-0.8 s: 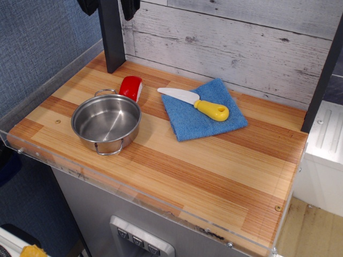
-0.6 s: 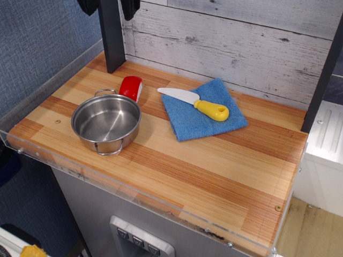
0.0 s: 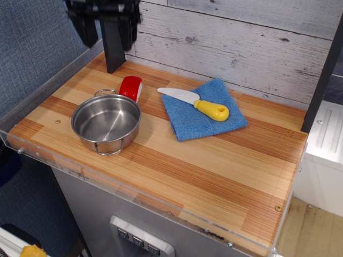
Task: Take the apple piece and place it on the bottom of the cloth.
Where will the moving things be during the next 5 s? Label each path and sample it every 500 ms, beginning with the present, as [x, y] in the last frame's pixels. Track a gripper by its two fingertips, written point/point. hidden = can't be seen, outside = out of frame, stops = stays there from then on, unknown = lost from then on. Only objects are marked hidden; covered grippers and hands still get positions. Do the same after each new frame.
red and white sushi-like toy piece: [131, 89] [131, 89] [133, 90] [136, 90] [136, 89] [136, 88] [135, 75] [134, 61] [165, 82] [203, 120] [227, 149]
black robot gripper: [90, 46]/[128, 50] [97, 71]/[132, 74] [108, 82]/[142, 86] [118, 94]/[152, 99] [122, 95]/[152, 99] [124, 93]/[149, 97] [124, 82]/[148, 86] [122, 69]/[148, 74] [153, 89]/[179, 97] [190, 124]/[214, 137] [212, 151]/[235, 169]

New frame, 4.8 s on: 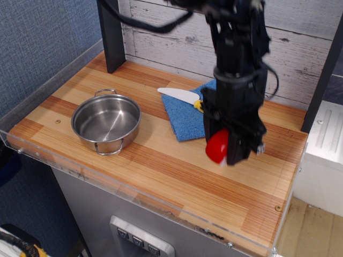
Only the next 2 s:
red and white sushi-like toy piece: [225, 145] [229, 154] [233, 164] [233, 167] [230, 165]
black robot gripper: [211, 148]/[233, 164] [213, 155]/[238, 176] [216, 162]/[243, 187] [210, 145]/[240, 169] [197, 114]/[232, 132]

